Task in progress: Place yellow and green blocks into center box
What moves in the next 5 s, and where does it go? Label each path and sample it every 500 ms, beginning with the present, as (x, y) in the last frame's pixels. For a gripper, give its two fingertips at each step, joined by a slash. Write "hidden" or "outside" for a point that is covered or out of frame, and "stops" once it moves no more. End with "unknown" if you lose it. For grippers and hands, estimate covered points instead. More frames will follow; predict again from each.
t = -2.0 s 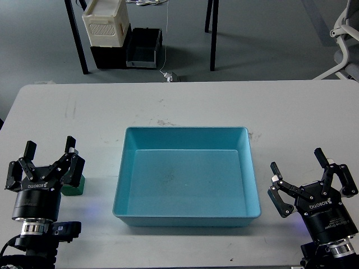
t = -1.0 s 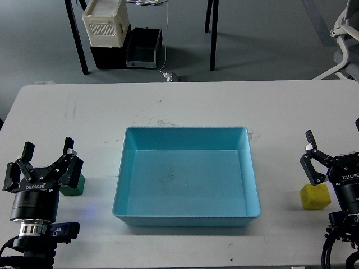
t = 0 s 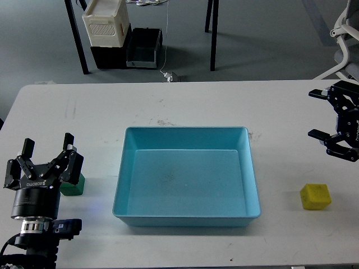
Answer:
yellow block: (315, 197) (315, 197) (315, 197) (315, 197) (315, 197) (315, 196) (298, 174) (239, 160) (206, 165) (198, 176) (198, 176)
left gripper: (29, 140)/(70, 134) (31, 141)/(71, 136) (31, 142)/(71, 136) (31, 143)/(71, 138) stops
right gripper: (310, 133)/(310, 94) (337, 149)/(314, 138) (315, 192)/(301, 191) (317, 188)/(304, 187) (310, 188)/(296, 187) (307, 191)/(296, 190) (291, 173)/(282, 172) (232, 161)/(223, 161) (198, 166)/(189, 167) (198, 159)/(181, 159) (222, 112)/(194, 96)

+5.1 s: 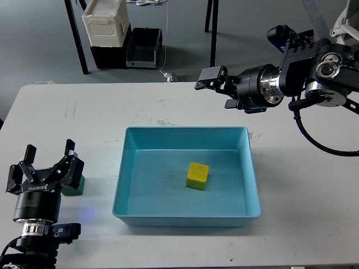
left gripper: (31, 146)/(71, 141) (32, 145)/(71, 140) (31, 144)/(70, 139) (26, 145)/(66, 139) (17, 144)/(58, 137) (5, 137)/(45, 129) (0, 124)/(26, 114) (0, 111)/(2, 100) outside (6, 3)/(67, 20) (58, 30)/(85, 46)
right gripper: (226, 105)/(196, 86) (253, 92)/(254, 65) (291, 82)/(331, 51) (349, 106)/(358, 92) (351, 117)/(358, 111) (334, 130)/(358, 126) (305, 142)/(343, 133) (268, 154)/(314, 140) (267, 153)/(312, 139) (272, 149)/(318, 136) (290, 146)/(333, 136)

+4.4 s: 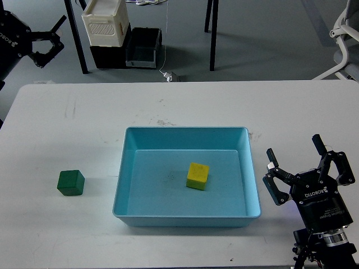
left gripper: (0, 0)/(65, 17) (53, 27)/(83, 43) (105, 54)/(101, 70) (129, 94)/(99, 103) (79, 135)/(51, 138) (82, 161)/(54, 164) (92, 167)/(66, 169) (85, 170)/(59, 172) (82, 178)/(57, 180) (86, 183)/(61, 186) (84, 183)/(67, 184)
right gripper: (270, 150)/(316, 136) (288, 146)/(332, 136) (306, 143)/(347, 136) (322, 141)/(358, 136) (320, 142)/(358, 138) (321, 144)/(358, 139) (321, 145)/(358, 141) stops

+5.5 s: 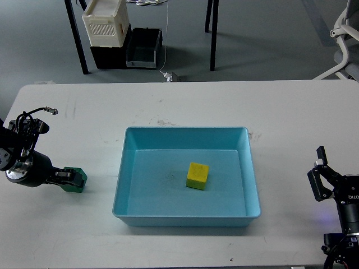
green block: (73, 180) (111, 146) (148, 112) (182, 143) (185, 169) (179, 209) stops
left gripper: (82, 182)/(73, 180) (119, 148)/(109, 147) (155, 115)/(145, 113) (189, 147)/(179, 144) (195, 157)/(182, 154) (205, 114)/(179, 115) (210, 15)/(183, 35) (96, 0)/(130, 3) (11, 24)/(73, 25) (2, 103)/(51, 104) (13, 125)/(60, 128)
right gripper: (321, 147)/(358, 143) (322, 147)/(358, 143) (322, 147)/(358, 143) (323, 147)/(358, 142) (325, 147)/(358, 142) (333, 146)/(358, 141) (340, 142)/(358, 137) (326, 127)/(358, 122) (303, 129)/(353, 121) (290, 137)/(340, 125) (289, 139)/(340, 127)

